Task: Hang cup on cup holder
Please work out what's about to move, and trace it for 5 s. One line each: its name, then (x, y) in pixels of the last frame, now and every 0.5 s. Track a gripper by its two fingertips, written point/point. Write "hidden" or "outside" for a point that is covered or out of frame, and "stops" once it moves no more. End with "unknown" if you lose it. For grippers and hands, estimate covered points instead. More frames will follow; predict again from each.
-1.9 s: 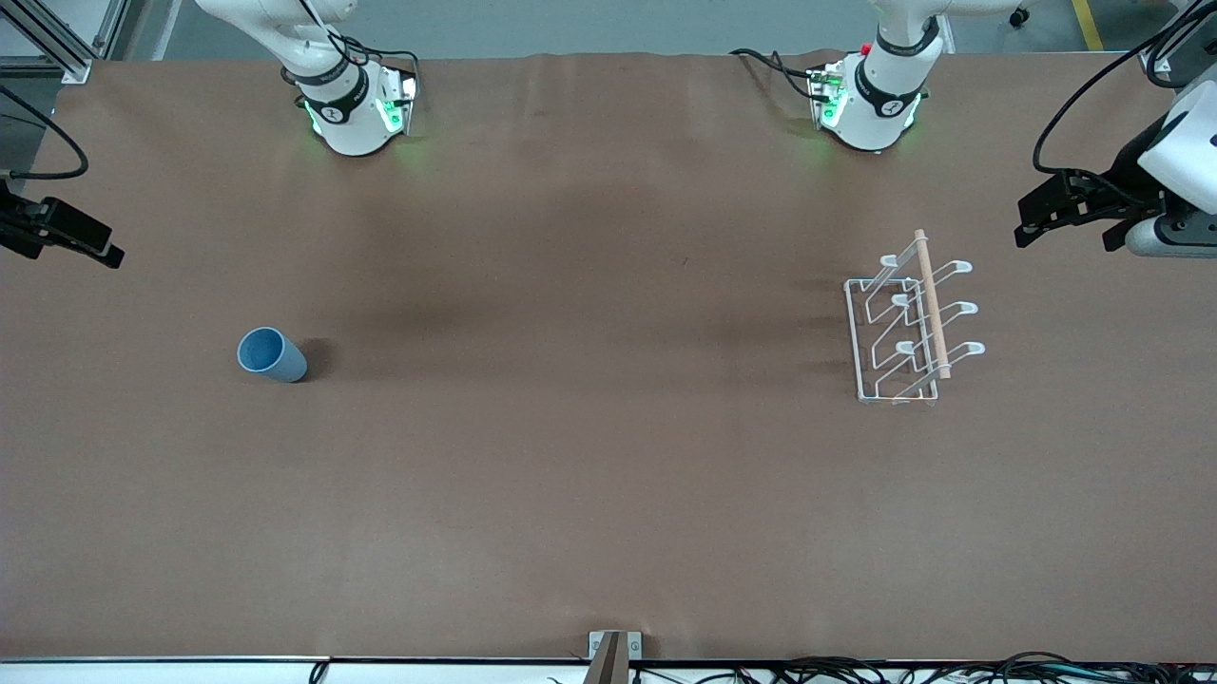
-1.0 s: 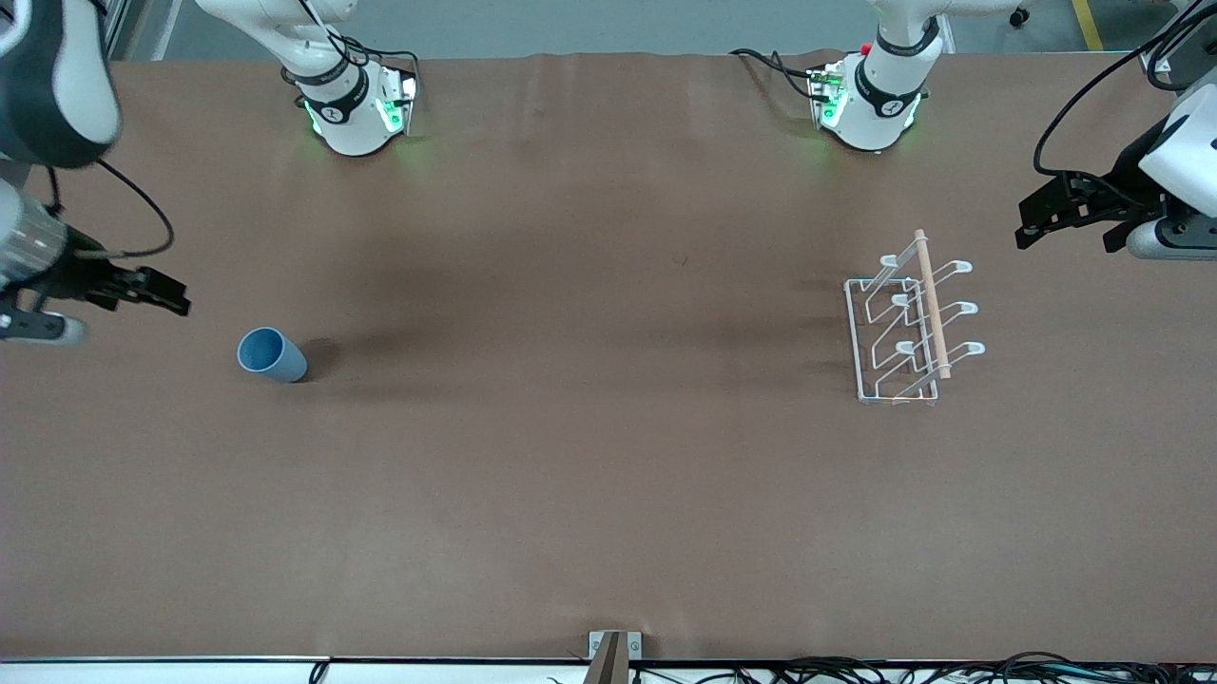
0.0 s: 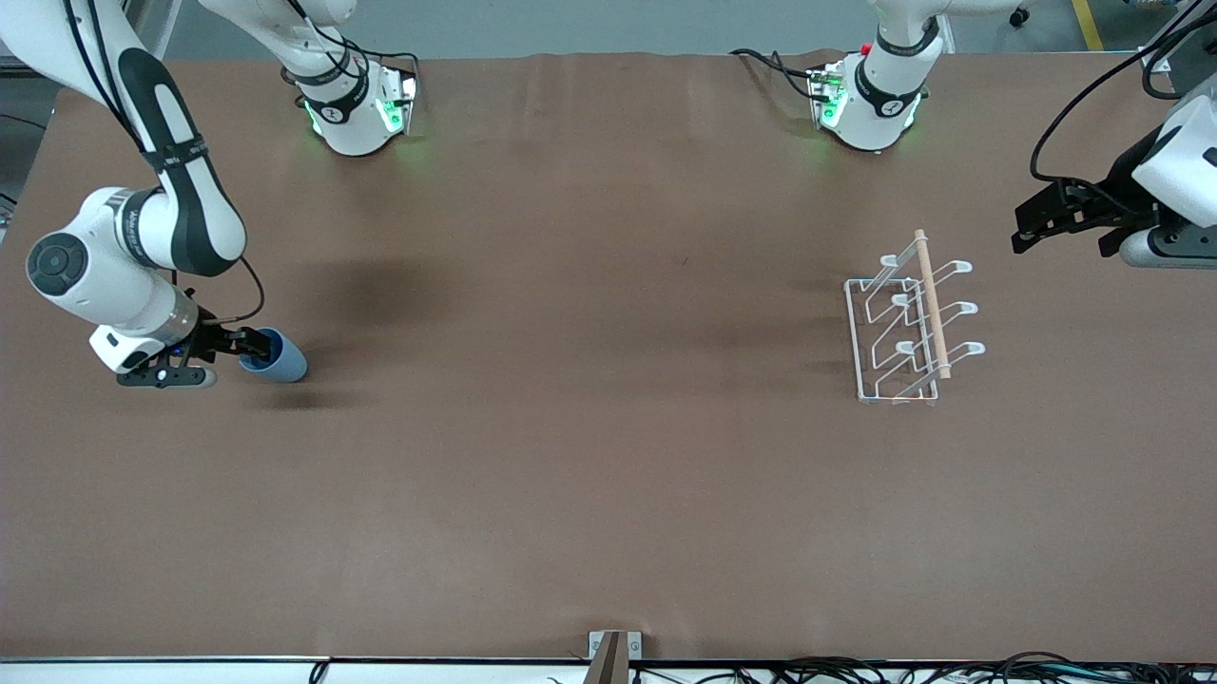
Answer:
blue plastic cup: (272, 355) (272, 355) (273, 358) (311, 339) (380, 312) (486, 271) (556, 241) (579, 231) stops
robot's left gripper: (1018, 247)/(1098, 249) (1018, 247)/(1098, 250) (1017, 248)/(1097, 251) (1017, 248)/(1097, 251) (1019, 248)/(1099, 251) (1003, 244)/(1083, 251) (892, 210)/(967, 244) (728, 168)/(782, 219) (619, 178)/(652, 238) (596, 194)/(620, 256) (576, 191)/(595, 252)
robot's right gripper: (212, 356)/(263, 355) (239, 358)/(262, 357) (244, 360)/(247, 360) (242, 357)/(245, 357) (368, 313)/(370, 313) (472, 274)/(474, 274) (550, 237)/(550, 237) (567, 229)/(568, 229) stops

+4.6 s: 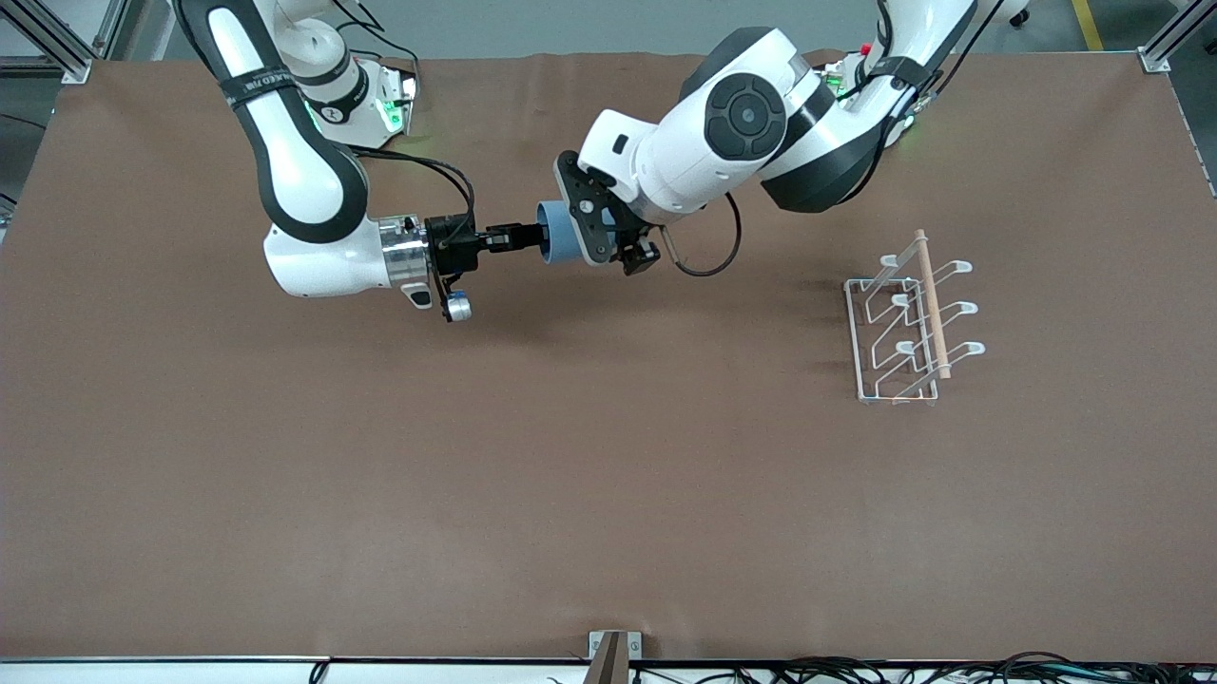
blue plastic cup: (582, 230) (582, 230) (582, 230) (589, 234) (661, 257) (770, 272) (854, 301) (915, 333) (927, 338) (917, 342) (898, 348)
robot's left gripper: (590, 194)/(612, 256) (575, 191)/(593, 253) (572, 204)/(586, 252) (577, 210)/(590, 259) (665, 239)/(675, 285) (785, 255)/(794, 300) (872, 287)/(879, 330) (932, 320)/(930, 365) (954, 321)/(949, 366) (940, 325)/(937, 368) (930, 330)/(935, 371)
robot's right gripper: (567, 229)/(568, 229) (568, 227)/(568, 227) (567, 226)/(568, 226) (554, 231)/(564, 231) (456, 262)/(471, 264) (306, 308)/(346, 305) (135, 341)/(201, 342) (44, 276)/(116, 284) (11, 238)/(85, 252) outside/(61, 251) outside/(71, 252)

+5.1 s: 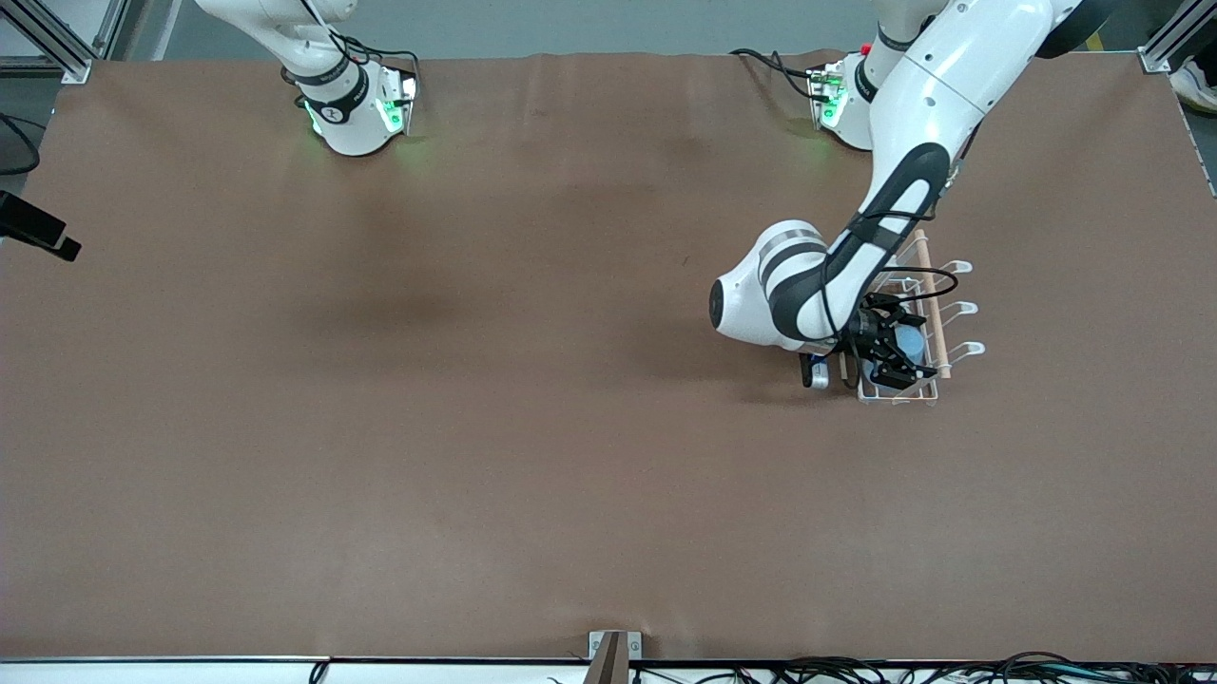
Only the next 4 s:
robot's left gripper: (926, 325)/(936, 370) (935, 314)/(959, 362) (930, 320)/(981, 358) (922, 336)/(998, 352) (954, 322)/(1034, 322) (998, 245)/(1079, 243) (1020, 229)/(1106, 227) (1071, 212)/(1158, 207) (1055, 215)/(1141, 211)

